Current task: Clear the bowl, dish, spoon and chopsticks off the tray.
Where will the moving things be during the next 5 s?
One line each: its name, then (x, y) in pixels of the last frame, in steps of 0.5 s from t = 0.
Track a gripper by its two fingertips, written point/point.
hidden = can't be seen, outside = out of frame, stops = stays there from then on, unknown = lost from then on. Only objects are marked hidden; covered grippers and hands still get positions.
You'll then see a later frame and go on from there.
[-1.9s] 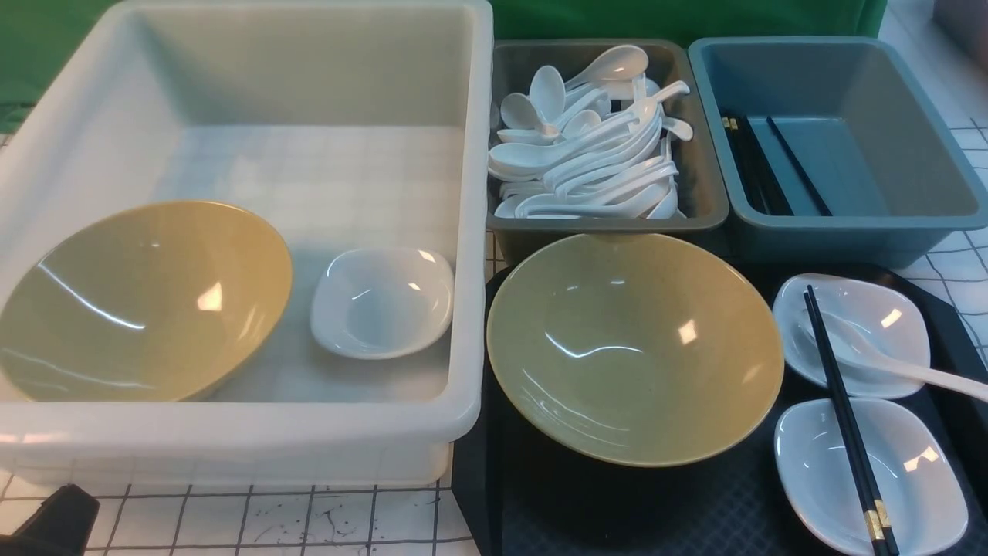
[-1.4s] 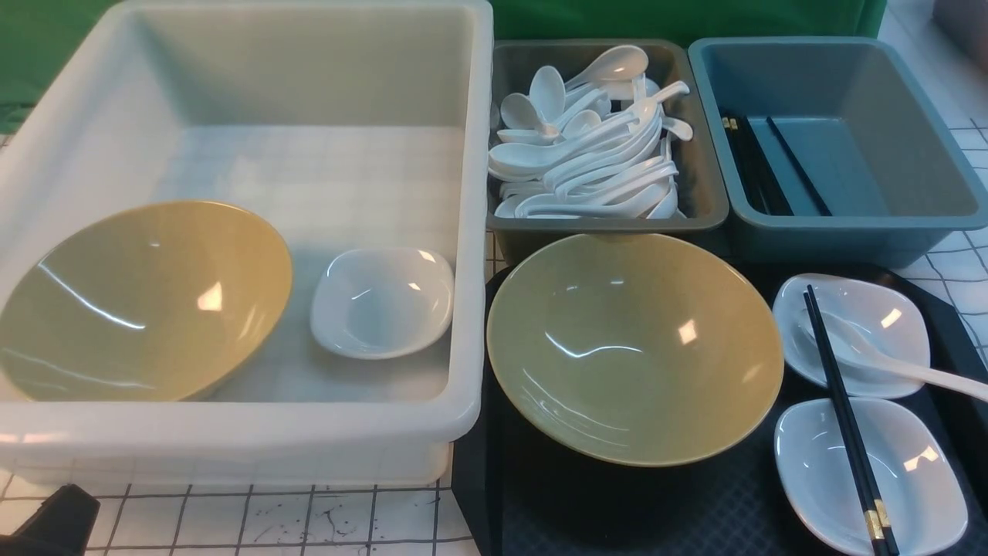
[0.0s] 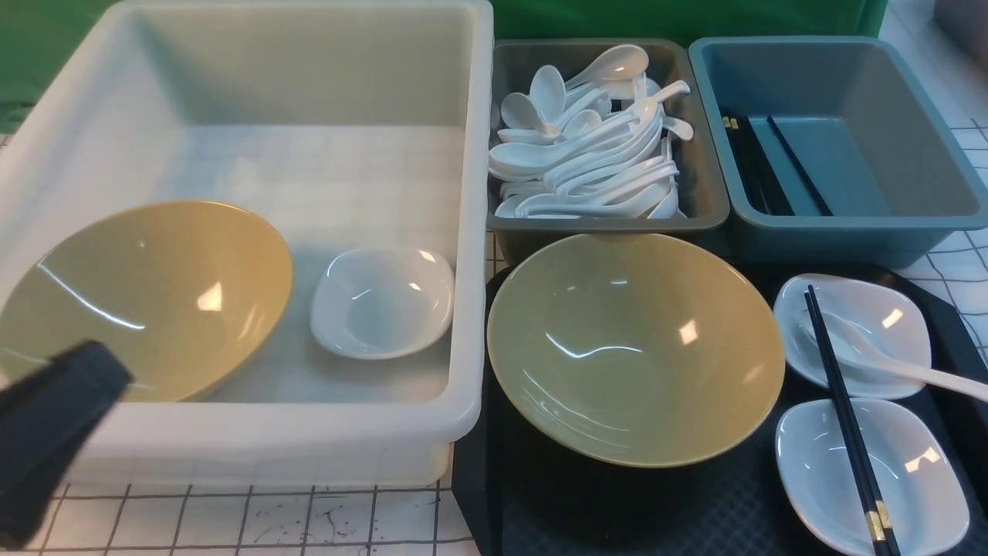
black chopsticks: (849, 423) (849, 423) (849, 423) (849, 423) (849, 423) (839, 428) (826, 445) (861, 358) (840, 117) (792, 97) (771, 112)
robot's left gripper: (100, 370)/(100, 370) (242, 467)/(243, 467) (394, 461)/(394, 461) (419, 449)/(419, 450) (431, 431)/(431, 431) (450, 382)/(450, 383) (437, 362)/(437, 362) (458, 332)/(459, 332) (485, 135)/(485, 135) (484, 119)/(484, 119) (485, 130)/(485, 130)
robot's right gripper: outside outside (959, 504)/(983, 492) (872, 467)/(912, 453) (839, 439)/(891, 433) (803, 463)/(850, 458) (818, 465)/(835, 462) (880, 441)/(897, 438) (822, 116)/(837, 114) (777, 100)/(788, 100) (753, 133)/(787, 133)

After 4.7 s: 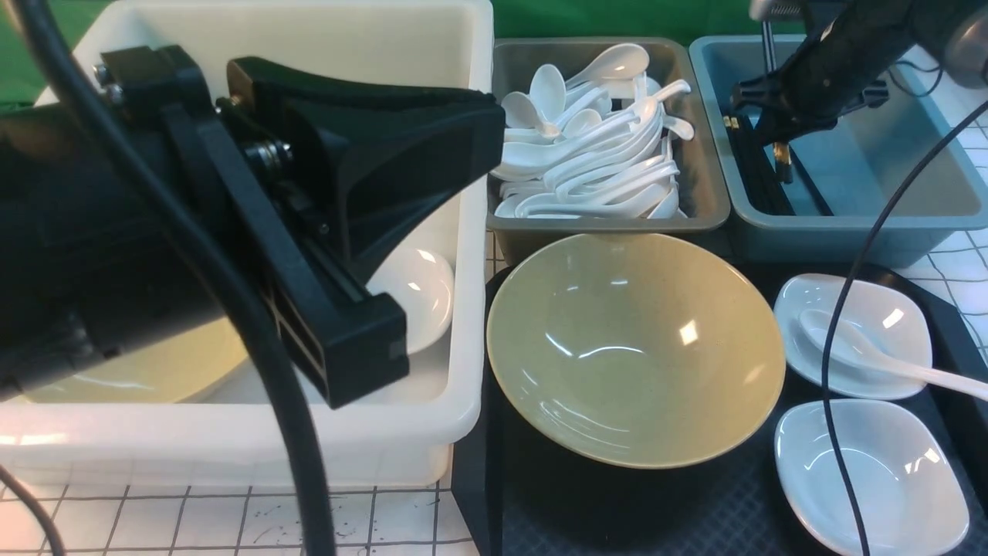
black chopsticks: (773, 90) (769, 127) stops
white soup spoon: (885, 357) (885, 357) (885, 357) (885, 357) (885, 357) (883, 359) (879, 339) (757, 183) (617, 54) (567, 90) (556, 97)
robot's left gripper: (484, 124)/(485, 125) (486, 160)/(487, 160) (476, 298)/(477, 298) (473, 282)/(474, 282) (473, 282)/(474, 282) (472, 276)/(472, 276) (466, 277)/(466, 277) (442, 261)/(443, 261) (279, 148)/(280, 148) (296, 176)/(296, 176) (380, 241)/(381, 241)
robot's right gripper: (769, 114)/(780, 114) (753, 135)/(802, 135) (882, 32)/(890, 30) (941, 280)/(972, 244) (928, 346)/(968, 302) (919, 403)/(954, 360) (945, 405)/(955, 391) (904, 263)/(919, 256) (611, 100)/(623, 95) (597, 122)/(643, 102) outside

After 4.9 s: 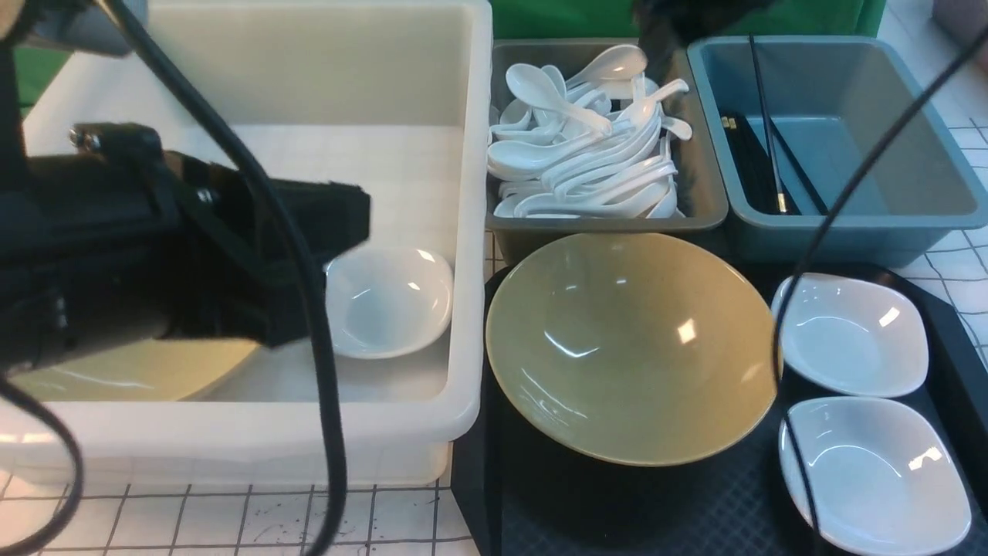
small white dish: (875, 476) (875, 476) (875, 476) (876, 474) (878, 471) (920, 485) (837, 278) (419, 168) (348, 260) (369, 267) (373, 290)
small white dish: (851, 335) (851, 335) (851, 335) (848, 332) (844, 326) (840, 312) (840, 312) (840, 312) (840, 312) (840, 312) hidden
robot's left gripper: (355, 213)/(355, 213) (424, 303)/(424, 303) (493, 332)/(493, 333) (505, 334)/(505, 334) (506, 345)/(506, 345) (506, 347)/(506, 348) (407, 287)/(407, 287) (73, 241)/(73, 241) (16, 262)/(17, 262) stops
robot's right gripper: (648, 13)/outside (843, 209)/(865, 200) (802, 519)/(861, 491) (759, 501)/(823, 462) (764, 487)/(789, 471) (822, 486)/(828, 483) (763, 270)/(769, 265) (320, 202)/(323, 193) (336, 279)/(337, 272) (357, 298)/(356, 291) (371, 309)/(370, 300)

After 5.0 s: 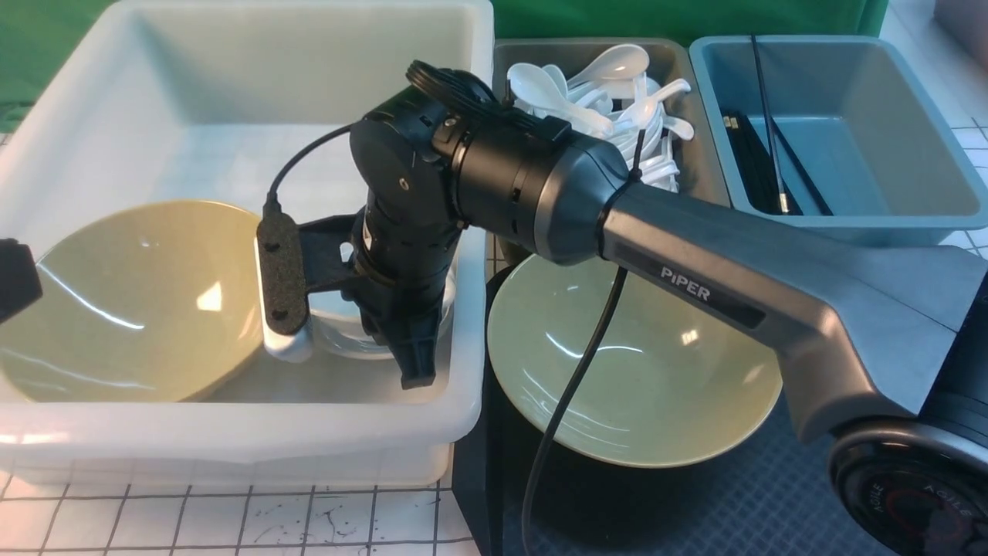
small white dish: hidden hidden hidden (840, 312) (840, 312) (840, 312) (841, 313) (843, 313) (869, 327) (927, 355) (611, 237)
robot's left gripper: (14, 263)/(14, 263) (26, 269)/(26, 269) (47, 279)/(47, 279) (181, 321)/(181, 322) (342, 392)/(342, 393) (345, 403)/(346, 404) (343, 406)/(343, 406) (342, 406)/(343, 406) (342, 412)/(343, 412) (342, 406)/(342, 406) (227, 303)/(227, 304)
robot's right gripper: (371, 308)/(370, 300) (380, 317)/(375, 270) (388, 300)/(391, 250) (479, 26)/(482, 22) (881, 295)/(885, 290) (806, 380)/(828, 325) (803, 367)/(826, 315) (790, 346)/(805, 309) (821, 356)/(827, 341) (878, 373)/(882, 368) (617, 138)/(620, 130)

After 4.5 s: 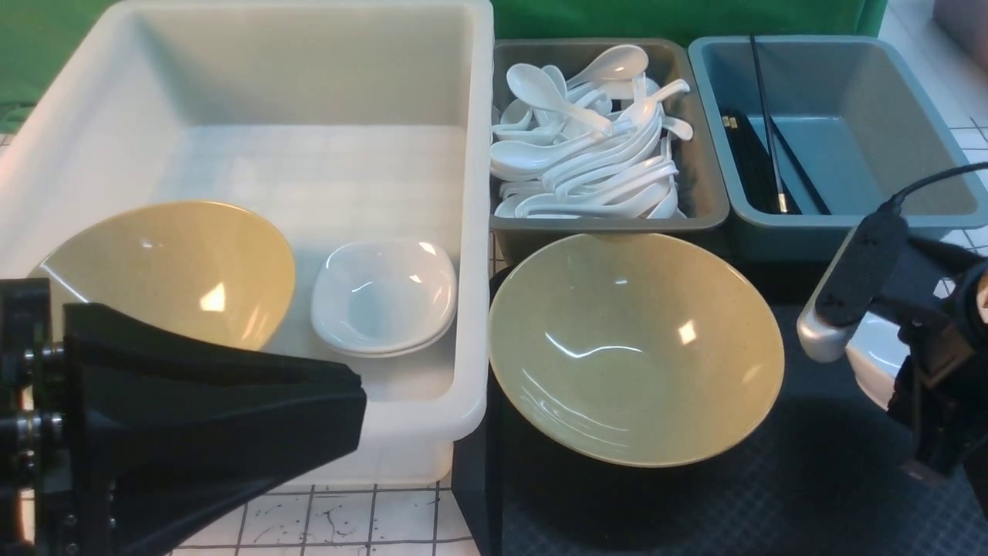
small white dish: (931, 357) (588, 228) (377, 188) (376, 240) (383, 265) (382, 281) (381, 284) (381, 284) (381, 284) hidden (381, 284)
robot's left gripper: (342, 405)/(342, 405) (211, 297)/(211, 297) (40, 248)/(41, 248) (34, 257)/(34, 257) (36, 258)/(36, 259) (39, 258)/(40, 258) (47, 227)/(47, 227) (200, 247)/(200, 247) (488, 363)/(489, 363) (690, 433)/(691, 434) (681, 409)/(725, 474)
robot's right gripper: (880, 371)/(883, 365) (570, 119)/(573, 111) (335, 233)/(336, 226) (364, 263)/(364, 256) (366, 283)/(367, 275) (368, 307)/(378, 258) (337, 145)/(371, 87) (656, 130)/(658, 127) outside outside outside

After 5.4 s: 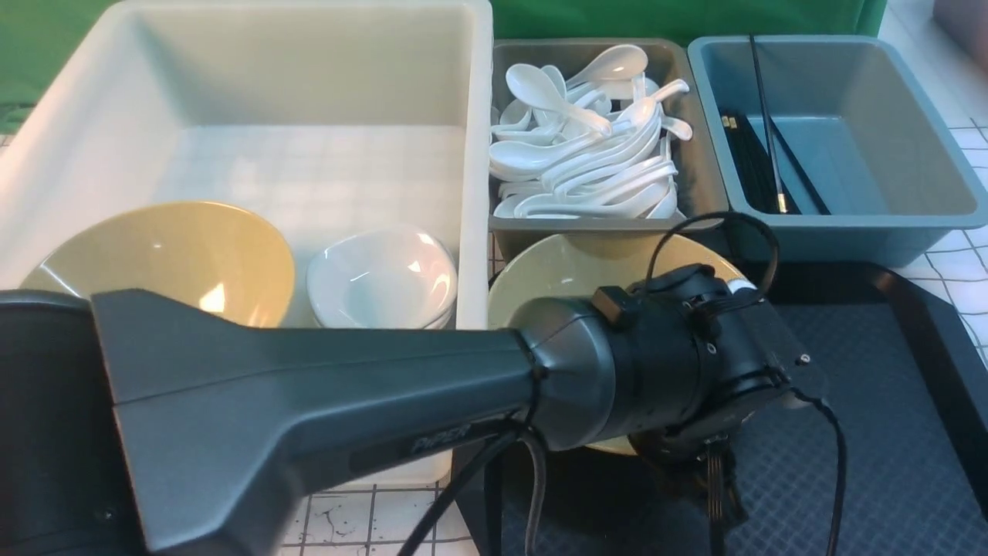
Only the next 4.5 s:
large tan bowl: (627, 343) (707, 405) (509, 162) (208, 233) (119, 245) (138, 264) (148, 280) (151, 295) stops
robot's left gripper: (669, 433)/(686, 469) (788, 489)/(790, 492) (640, 246)/(642, 249) (300, 267)/(302, 269) (238, 258)/(240, 260) (260, 286)/(262, 288) (241, 287)/(277, 320) (234, 241)/(287, 268) (306, 149)/(306, 149) (229, 416)/(229, 416)

